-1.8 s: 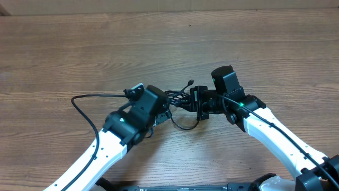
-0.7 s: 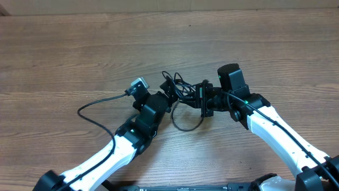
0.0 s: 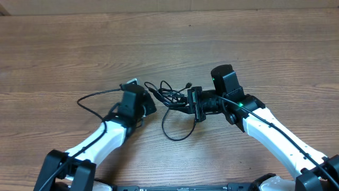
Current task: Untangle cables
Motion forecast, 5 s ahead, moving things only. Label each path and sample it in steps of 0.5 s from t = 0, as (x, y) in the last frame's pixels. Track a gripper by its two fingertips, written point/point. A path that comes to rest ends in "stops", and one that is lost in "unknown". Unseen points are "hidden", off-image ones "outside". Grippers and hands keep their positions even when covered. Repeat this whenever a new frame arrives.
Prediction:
black tangled cable bundle: (172, 101) (175, 108) (172, 110) (172, 111) (171, 112) (171, 114) (171, 116) (168, 119) (168, 120) (169, 119) (170, 118)
robot's left gripper: (149, 101)/(149, 101) (145, 103)/(146, 103) (146, 110)/(146, 110) (144, 112)/(145, 111) (142, 106)/(145, 106) (137, 91)/(149, 88) (141, 87)/(150, 83) (153, 87)/(157, 85) (153, 81)/(157, 80) (152, 85)/(153, 85) (157, 87)/(157, 87)
robot's right gripper: (171, 107)/(171, 107) (180, 108)/(180, 108) (174, 111)/(174, 111) (178, 111)/(178, 111) (176, 112)/(177, 112) (178, 117)/(178, 117) (178, 117)/(178, 117) (176, 120)/(176, 120) (175, 120)/(175, 120) (176, 120)/(176, 120) (177, 118)/(177, 118)

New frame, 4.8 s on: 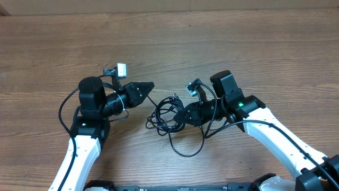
robot's left gripper: (152, 85)/(152, 85) (168, 97)/(168, 97) (169, 105)/(170, 105) (153, 96)/(165, 94) (154, 100)/(158, 99) (153, 98)/(154, 98) (147, 98)/(156, 96) (152, 96)/(159, 94) (160, 96)/(161, 96) (164, 99)/(164, 99) (164, 105)/(164, 105)
robot's right gripper: (177, 118)/(177, 118) (177, 117)/(177, 117) (176, 115)/(176, 115) (175, 115)/(175, 115) (175, 115)/(175, 115) (175, 115)/(175, 115) (175, 115)/(176, 115) (175, 116)/(176, 116) (175, 117)/(175, 117) (175, 116)/(176, 116) (176, 110)/(176, 110)

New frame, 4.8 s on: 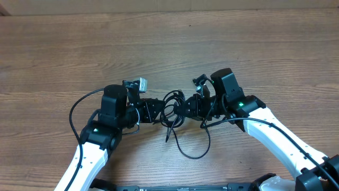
robot's left gripper: (164, 104)/(164, 104) (169, 108)/(169, 108) (162, 108)/(173, 109) (149, 102)/(167, 101) (162, 94)/(162, 94) (173, 95)/(173, 95) (176, 97)/(176, 97) (178, 100)/(178, 100) (173, 103)/(173, 103) (172, 116)/(172, 116) (148, 91)/(148, 91)

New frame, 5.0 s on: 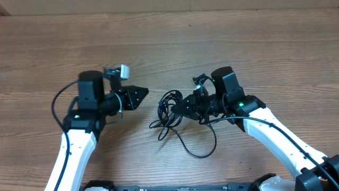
black tangled cable bundle: (172, 115) (172, 115) (172, 115) (173, 116) (173, 116) (173, 116) (173, 116) (173, 116) (173, 116) (171, 118) (167, 121)
robot's left gripper: (148, 91)/(148, 91) (159, 98)/(159, 98) (157, 96)/(157, 96) (166, 108)/(166, 108) (169, 119)/(169, 119) (160, 91)/(160, 91) (170, 94)/(170, 94) (167, 104)/(167, 104) (168, 119)/(169, 119) (146, 94)/(147, 94) (147, 93)/(156, 96)
robot's right gripper: (174, 110)/(174, 110) (174, 110)/(174, 110) (174, 110)/(174, 110) (174, 110)/(174, 111) (174, 111)/(174, 111) (173, 111)/(174, 111) (173, 111)/(174, 111) (174, 110)/(174, 110) (174, 111)/(174, 111) (173, 113)/(173, 113) (171, 122)/(171, 122)

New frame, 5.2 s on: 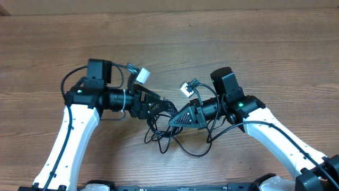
black tangled cable bundle: (166, 124) (166, 124) (165, 122) (154, 120) (151, 119) (154, 118) (160, 117) (155, 118) stops
robot's left gripper: (159, 98)/(167, 105) (165, 108)/(165, 108) (162, 105)/(162, 105) (144, 99)/(145, 99) (144, 99)/(144, 99) (144, 99)/(144, 98) (151, 99)/(151, 99) (142, 101)/(142, 101) (140, 97)/(140, 97) stops
robot's right gripper: (171, 122)/(171, 122) (171, 122)/(171, 122) (170, 122)/(172, 118) (174, 121)/(183, 118) (167, 121)/(177, 118) (168, 123)/(173, 123) (175, 123)/(179, 123) (209, 111)/(209, 111) (185, 110)/(193, 112) (164, 126)/(172, 127) (166, 124)/(175, 123)

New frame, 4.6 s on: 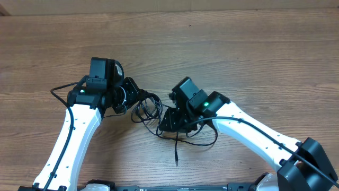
black tangled cable bundle: (154, 116) (155, 117) (157, 117) (156, 115) (155, 112) (158, 112) (164, 113) (169, 114) (171, 112) (171, 111) (169, 109)
robot's left gripper: (141, 95)/(141, 95) (141, 97)/(141, 96) (142, 97)/(142, 97) (139, 95)/(139, 95) (139, 91)/(139, 91) (141, 91)/(142, 91) (154, 90)/(154, 90) (158, 93)/(158, 93) (163, 95)/(163, 95) (165, 96)/(165, 96) (154, 93)/(168, 102)
robot's right gripper: (162, 129)/(170, 129) (168, 123)/(175, 122) (171, 126)/(175, 125) (178, 123)/(178, 123) (175, 113)/(176, 113) (171, 111)/(182, 106) (164, 106)/(177, 100) (175, 99)/(189, 93) (179, 102)/(186, 94) (178, 107)/(178, 107) (178, 105)/(178, 105)

